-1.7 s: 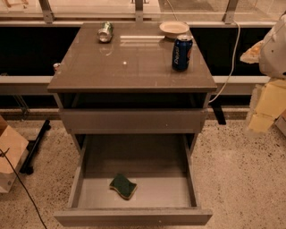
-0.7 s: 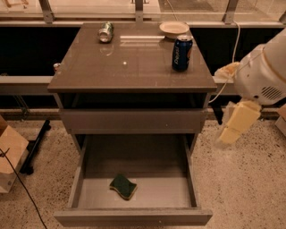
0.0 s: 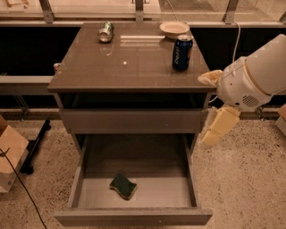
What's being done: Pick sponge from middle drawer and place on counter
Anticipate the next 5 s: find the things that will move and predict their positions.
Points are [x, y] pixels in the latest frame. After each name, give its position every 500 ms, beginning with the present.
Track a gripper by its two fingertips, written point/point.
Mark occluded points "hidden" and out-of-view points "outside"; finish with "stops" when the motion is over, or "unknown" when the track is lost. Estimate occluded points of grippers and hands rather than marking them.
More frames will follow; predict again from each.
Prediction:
white gripper with yellow fingers: [198, 79]/[202, 146] [186, 83]/[187, 149] [168, 94]/[168, 156] [153, 108]/[150, 164] [149, 114]/[143, 167] [141, 121]/[134, 173] [132, 130]/[126, 178] [127, 137]/[121, 183] [126, 140]/[118, 185] [125, 144]/[114, 188] [124, 148]/[112, 189]

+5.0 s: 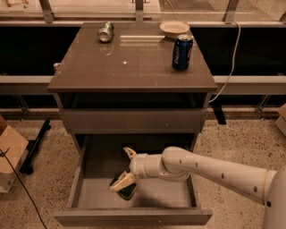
green and yellow sponge: [123, 187] [123, 187] [123, 187] [123, 187] [123, 187] [123, 187] [124, 182] [127, 173] [134, 164] [145, 145] [152, 117]
white gripper with yellow fingers: [124, 148]/[112, 189] [125, 153]/[111, 191] [126, 158]/[111, 195] [127, 164]/[112, 198] [129, 170]/[113, 200] [125, 175]/[115, 195] [125, 172]/[116, 188] [128, 163]/[120, 180] [134, 153]/[127, 172] [143, 134]/[139, 155] [149, 104]/[147, 128]

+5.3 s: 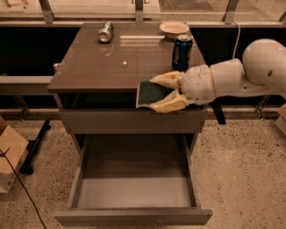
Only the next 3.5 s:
green and yellow sponge: [156, 95] [157, 90] [153, 83] [143, 67] [132, 58] [123, 57] [116, 59] [117, 65]
white gripper with yellow fingers: [151, 80]/[151, 106] [151, 75]/[150, 101] [148, 68]/[146, 93] [140, 54]/[136, 77] [132, 47]/[126, 67] [123, 45]/[116, 64] [118, 47]/[110, 66] [118, 47]/[109, 70]

